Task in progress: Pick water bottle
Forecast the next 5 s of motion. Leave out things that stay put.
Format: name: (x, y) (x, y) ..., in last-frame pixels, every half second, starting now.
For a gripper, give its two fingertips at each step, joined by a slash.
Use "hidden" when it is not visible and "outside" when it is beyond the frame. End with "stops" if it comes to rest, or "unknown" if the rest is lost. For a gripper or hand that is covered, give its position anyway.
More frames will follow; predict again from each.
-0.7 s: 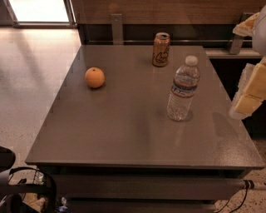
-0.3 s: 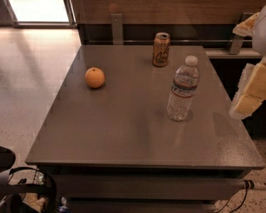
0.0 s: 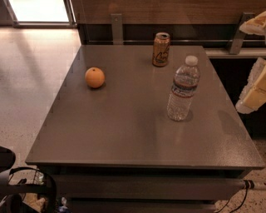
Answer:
robot gripper: (241, 29)/(240, 109) (256, 30)/(250, 100) (251, 32)/(242, 94) (241, 34)/(232, 91) (238, 40)/(228, 94) (230, 50)/(221, 100) (219, 60)/(210, 106) (211, 63)/(202, 109) (203, 66)/(193, 111) (195, 69)/(185, 110) (188, 73)/(179, 101)

